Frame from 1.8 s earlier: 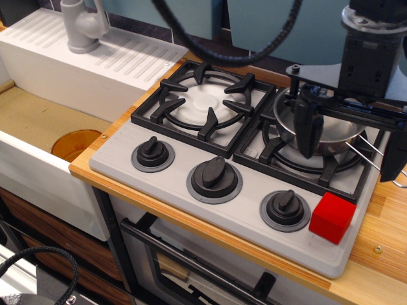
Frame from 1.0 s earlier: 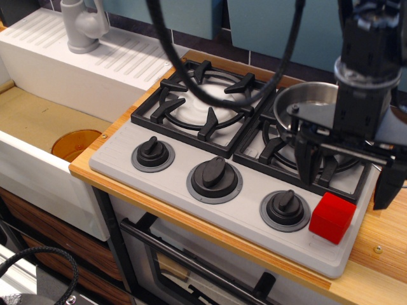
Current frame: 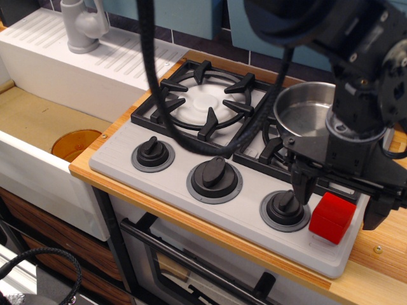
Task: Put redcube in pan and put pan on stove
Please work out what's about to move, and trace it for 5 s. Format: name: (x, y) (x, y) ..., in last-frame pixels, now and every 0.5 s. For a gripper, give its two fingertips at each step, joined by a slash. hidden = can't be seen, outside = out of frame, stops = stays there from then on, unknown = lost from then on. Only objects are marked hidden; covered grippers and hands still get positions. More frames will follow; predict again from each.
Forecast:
red cube: (332, 217) (333, 219) (334, 222) (335, 224) (335, 202) (325, 116) (331, 87) (333, 93) (325, 119) (321, 129) (321, 129)
black robot gripper: (302, 204)/(368, 229) (305, 212)/(364, 236) (308, 221)/(359, 242) (310, 230)/(355, 248) (305, 210)/(354, 230) (297, 122)/(344, 141) (306, 94)/(348, 111) (311, 95)/(351, 111) (306, 95)/(357, 115) (292, 87)/(345, 109) (272, 74)/(320, 95)

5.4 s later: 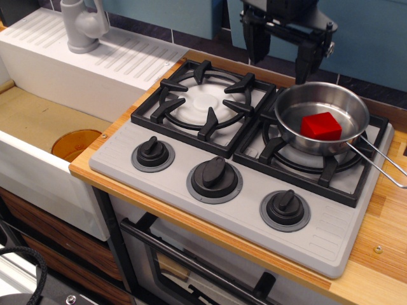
red cube: (321, 129) (322, 129) (326, 130) (327, 133) (325, 141) (327, 141) (315, 87) (276, 53) (247, 51) (221, 58) (201, 72)
steel pan with wire handle: (322, 120) (322, 120) (322, 120) (324, 123) (327, 131) (332, 133) (318, 85) (279, 53) (252, 50) (225, 56) (205, 68)
black robot gripper: (256, 63)/(300, 85) (258, 90)/(300, 111) (260, 113)/(301, 131) (266, 122)/(293, 133) (272, 126)/(285, 130) (275, 118)/(288, 123) (263, 68)/(276, 72) (230, 38)/(241, 42) (207, 38)/(218, 43) (184, 47)/(194, 51) (167, 61)/(176, 65)

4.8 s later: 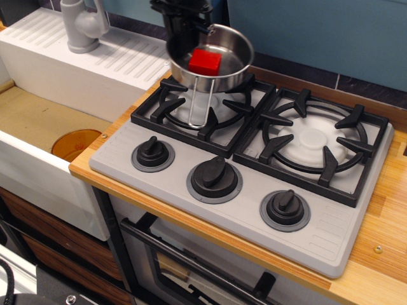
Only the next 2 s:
red cube: (205, 64) (197, 81) (198, 87) (200, 92) (202, 98)
steel pan with wire handle: (210, 60) (201, 76) (202, 81) (203, 86) (203, 91)
black robot gripper: (170, 54)/(179, 58) (164, 66)/(175, 71) (161, 56)/(179, 64) (159, 47)/(184, 58) (156, 37)/(189, 51)

